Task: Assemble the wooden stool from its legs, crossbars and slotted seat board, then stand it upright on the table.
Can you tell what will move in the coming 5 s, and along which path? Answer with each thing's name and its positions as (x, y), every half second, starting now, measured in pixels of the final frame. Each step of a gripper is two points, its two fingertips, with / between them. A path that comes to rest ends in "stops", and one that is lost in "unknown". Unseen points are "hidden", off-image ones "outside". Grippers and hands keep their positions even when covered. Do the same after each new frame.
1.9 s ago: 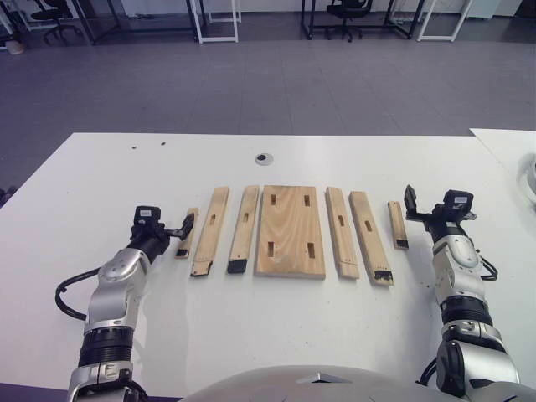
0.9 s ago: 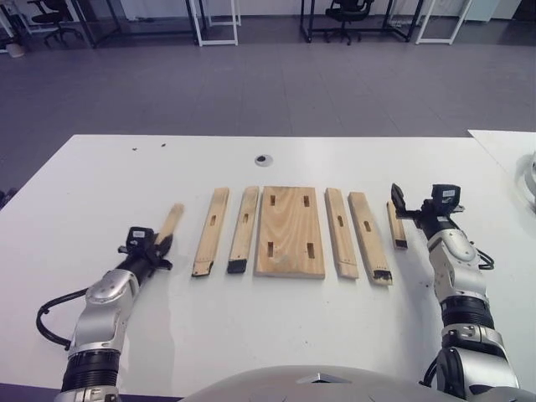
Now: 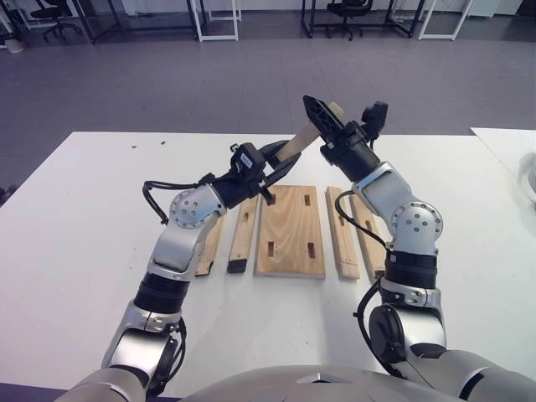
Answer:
short wooden crossbar: (307, 137) (332, 147) (371, 203) (367, 203) (362, 203) (359, 202) (357, 202) (357, 200) (353, 199) (332, 184) (312, 170)
slotted wooden leg: (342, 232) (342, 232) (342, 232) (340, 232) (339, 232) (343, 231) (351, 230) (349, 228) (344, 225) (315, 205) (286, 185)
slotted wooden leg: (370, 237) (370, 237) (368, 235) (366, 235) (365, 235) (369, 234) (377, 234) (380, 235) stops
left gripper: (288, 141)/(301, 153) (291, 149)/(304, 167) (242, 146)/(266, 161) (243, 149)/(267, 164) (244, 152)/(268, 167) (245, 155)/(269, 169) (246, 157)/(269, 171) (246, 159)/(270, 172) (248, 160)/(270, 171) (256, 153)/(272, 157) (265, 147)/(273, 144)
right gripper: (303, 96)/(318, 100) (332, 120)/(344, 124) (375, 183)/(384, 187) (369, 182)/(377, 185) (363, 181)/(371, 184) (356, 182)/(364, 183) (347, 191)/(358, 189) (337, 216)/(358, 212) (335, 225)/(354, 218) (309, 210)/(329, 201) (282, 196)/(305, 183)

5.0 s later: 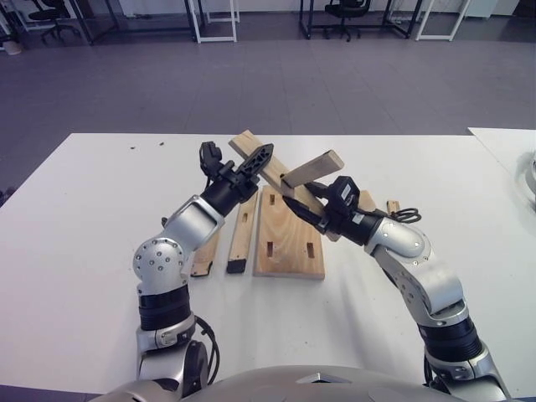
slotted wooden seat board: (290, 231) (290, 231) (288, 231) (283, 233) (285, 234) (295, 236) (299, 238) (302, 240) stops
short wooden crossbar: (312, 170) (252, 206) (265, 205) (263, 207) (273, 213) (299, 224) (307, 229) (315, 234) stops
slotted wooden leg: (286, 185) (218, 217) (224, 210) (221, 211) (229, 212) (254, 211) (260, 219) (267, 227) stops
slotted wooden leg with black tip: (244, 229) (244, 229) (244, 229) (242, 229) (241, 229) (240, 228) (239, 227) (239, 226) (265, 146) (300, 125) (333, 156)
left gripper: (265, 147)/(273, 144) (194, 186)/(204, 183) (202, 180)/(216, 175) (198, 181)/(213, 176) (207, 182)/(228, 177) (237, 181)/(269, 178) (229, 203)/(257, 207) (222, 226)/(245, 235) (240, 165)/(262, 175) (263, 144)/(283, 163) (258, 158)/(277, 182)
right gripper: (282, 196)/(305, 183) (307, 244)/(325, 220) (304, 261)/(320, 234) (309, 262)/(324, 236) (318, 252)/(334, 227) (335, 225)/(355, 203) (342, 211)/(366, 193) (349, 197)/(376, 182) (321, 117)/(340, 116) (315, 74)/(330, 77) (358, 103)/(371, 107)

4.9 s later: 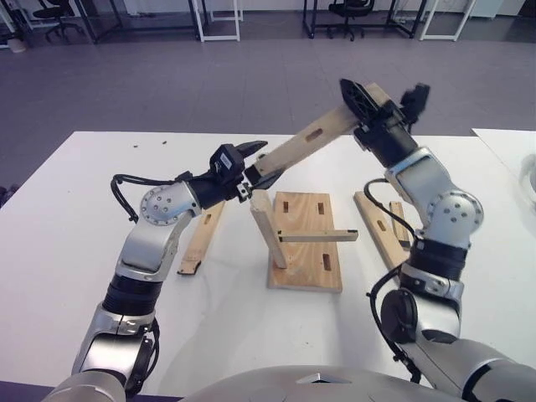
slotted wooden seat board: (303, 240) (303, 240) (307, 238) (312, 232) (311, 232) (307, 232) (302, 235) (292, 243) (295, 231) (298, 219) (301, 209)
short wooden crossbar: (317, 235) (317, 235) (326, 230) (333, 223) (333, 222) (332, 223) (322, 227) (284, 237) (284, 221) (284, 205) (284, 192)
slotted wooden leg: (268, 229) (268, 229) (279, 225) (291, 222) (295, 222) (294, 225) (283, 226) (241, 217) (246, 199) (251, 182) (255, 168)
slotted wooden leg with black tip: (317, 135) (398, 239) (396, 228) (374, 213) (378, 209) (374, 208) (363, 216) (328, 245) (324, 229) (320, 214) (317, 202)
left gripper: (268, 142)/(285, 168) (216, 219)/(245, 237) (238, 214)/(268, 231) (255, 207)/(286, 223) (250, 212)/(288, 217) (233, 211)/(267, 223) (226, 211)/(253, 229) (248, 212)/(264, 237) (243, 210)/(259, 236) (237, 209)/(254, 234) (241, 212)/(256, 237)
right gripper: (341, 80)/(354, 83) (426, 199)/(438, 203) (416, 183)/(428, 188) (374, 171)/(389, 170) (344, 197)/(386, 192) (355, 226)/(386, 214) (354, 257)/(375, 236) (318, 280)/(334, 246) (327, 244)/(345, 217) (336, 209)/(355, 189) (345, 180)/(367, 165)

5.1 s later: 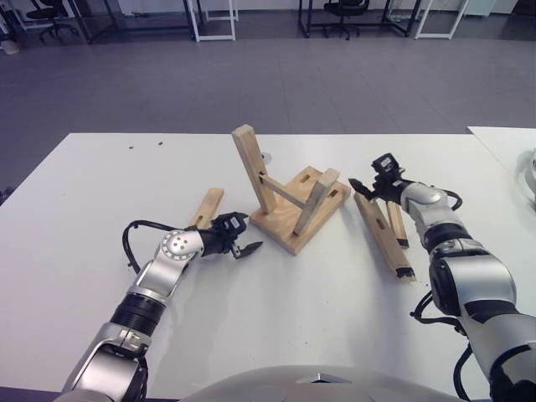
slotted wooden seat board: (301, 209) (301, 209) (297, 229) (294, 231) (293, 235) (296, 239) stops
short wooden crossbar: (284, 192) (284, 192) (265, 205) (258, 207) (253, 190) (266, 178) (290, 170) (295, 168) stops
short wooden crossbar: (398, 224) (398, 224) (398, 224) (398, 224) (398, 224) (398, 224) (398, 224) (396, 224) (375, 199) (330, 162) (305, 153)
slotted wooden leg: (255, 168) (255, 169) (246, 178) (240, 179) (259, 162) (289, 156) (322, 160) (328, 161) stops
slotted wooden leg with black tip: (317, 202) (317, 202) (287, 226) (278, 229) (238, 208) (238, 186) (257, 167) (261, 163) stops
left gripper: (249, 216)/(263, 242) (247, 219)/(260, 248) (237, 218)/(251, 246) (231, 222)/(245, 250) (201, 191)/(218, 216) (230, 199)/(244, 227) (236, 199)/(262, 216) (233, 187)/(262, 203) (262, 158)/(282, 167) (307, 120)/(317, 118) (293, 126)/(302, 123)
right gripper: (348, 179)/(372, 164) (327, 193)/(342, 171) (327, 223)/(333, 193) (343, 212)/(358, 190) (348, 205)/(360, 179) (329, 219)/(336, 193) (381, 205)/(411, 195) (392, 215)/(416, 211) (371, 205)/(386, 199) (325, 171)/(338, 158) (313, 165)/(327, 150)

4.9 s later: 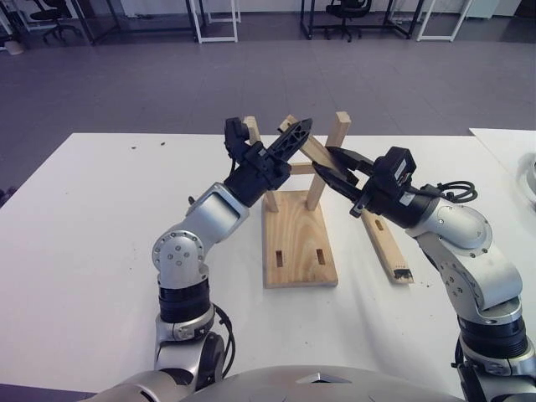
short wooden crossbar: (315, 149) (266, 166) (218, 184) (179, 199) (182, 203) (183, 202) (183, 172) (187, 104) (191, 35) (242, 96) (293, 158)
slotted wooden leg: hidden hidden hidden (198, 231) (192, 232) (187, 232) (197, 204) (221, 135) (245, 67) (287, 123) (329, 180)
left gripper: (303, 121)/(312, 119) (255, 142)/(263, 140) (206, 162)/(214, 160) (168, 179)/(175, 178) (175, 183)/(182, 183) (183, 196)/(192, 200) (184, 194)/(200, 204) (192, 148)/(215, 161) (201, 102)/(230, 119) (233, 140)/(256, 161) (264, 178)/(282, 203)
right gripper: (312, 162)/(327, 147) (313, 181)/(329, 165) (314, 200)/(331, 184) (314, 216)/(331, 201) (311, 220)/(327, 204) (310, 218)/(325, 201) (304, 180)/(320, 166) (296, 91)/(313, 86) (289, 2)/(306, 5) (318, 63)/(332, 66) (347, 124)/(359, 128)

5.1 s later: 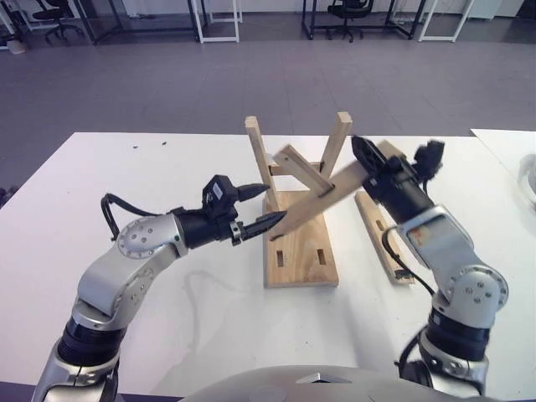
slotted wooden seat board: (298, 239) (298, 239) (304, 235) (319, 224) stops
short wooden crossbar: (295, 168) (295, 169) (300, 166) (312, 157) stops
short wooden crossbar: (303, 170) (331, 196) (343, 212) (332, 214) stops
slotted wooden leg: (328, 161) (328, 162) (332, 159) (343, 149) stops
slotted wooden leg with black tip: (261, 163) (261, 164) (267, 162) (281, 155) stops
slotted wooden leg: (338, 191) (367, 212) (383, 218) (381, 202) stops
slotted wooden leg: (382, 237) (382, 237) (382, 237) (382, 237) (382, 237) (380, 237) (341, 95) (312, 10) (301, 12) (281, 61) (238, 176)
left gripper: (271, 186)/(287, 212) (251, 193)/(275, 217) (240, 196)/(267, 219) (241, 193)/(268, 215) (240, 189)/(268, 211) (240, 186)/(267, 208) (231, 70)/(257, 78) (229, 0)/(253, 0) (237, 0)/(257, 0) (232, 42)/(250, 42) (215, 149)/(225, 146)
right gripper: (353, 137)/(364, 140) (381, 164)/(393, 168) (388, 179)/(402, 181) (360, 176)/(381, 173) (398, 193)/(444, 185) (369, 247)/(397, 240) (337, 126)/(371, 100) (313, 55)/(351, 18) (306, 60)/(341, 20) (317, 105)/(347, 68) (350, 216)/(374, 195)

